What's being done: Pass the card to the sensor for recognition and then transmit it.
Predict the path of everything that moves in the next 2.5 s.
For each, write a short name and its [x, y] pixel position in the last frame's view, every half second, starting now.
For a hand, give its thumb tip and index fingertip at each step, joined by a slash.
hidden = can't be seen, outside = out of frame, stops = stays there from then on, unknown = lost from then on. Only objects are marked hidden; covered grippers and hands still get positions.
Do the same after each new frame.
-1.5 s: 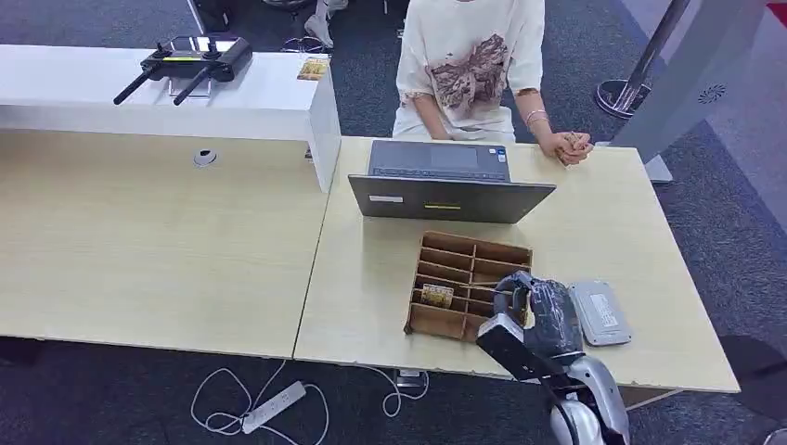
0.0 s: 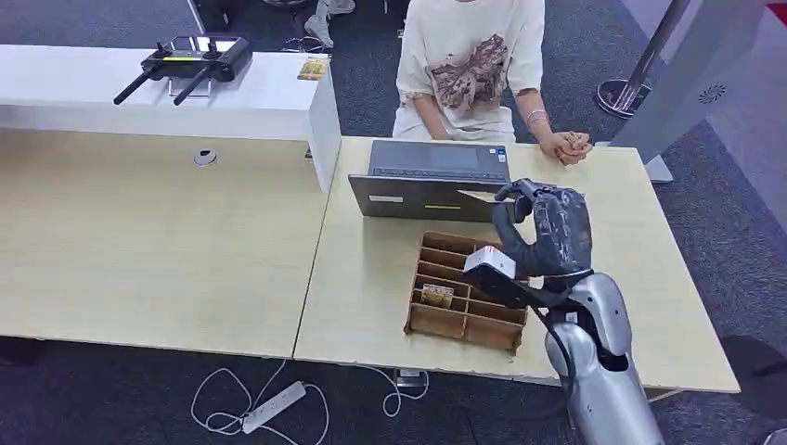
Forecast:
yellow card: [482, 197] [493, 160] [505, 115] [516, 81] [526, 63] [531, 69]
robot hand: [499, 205]/[498, 194] [508, 165]/[508, 155] [517, 120]/[519, 108] [526, 86]/[526, 74] [535, 67]/[531, 56] [540, 70]/[535, 57]
human hand on the right: [564, 157]/[583, 154] [562, 156]/[581, 153] [548, 131]/[563, 129] [534, 94]/[548, 95] [524, 62]/[539, 67] [525, 63]/[541, 69]

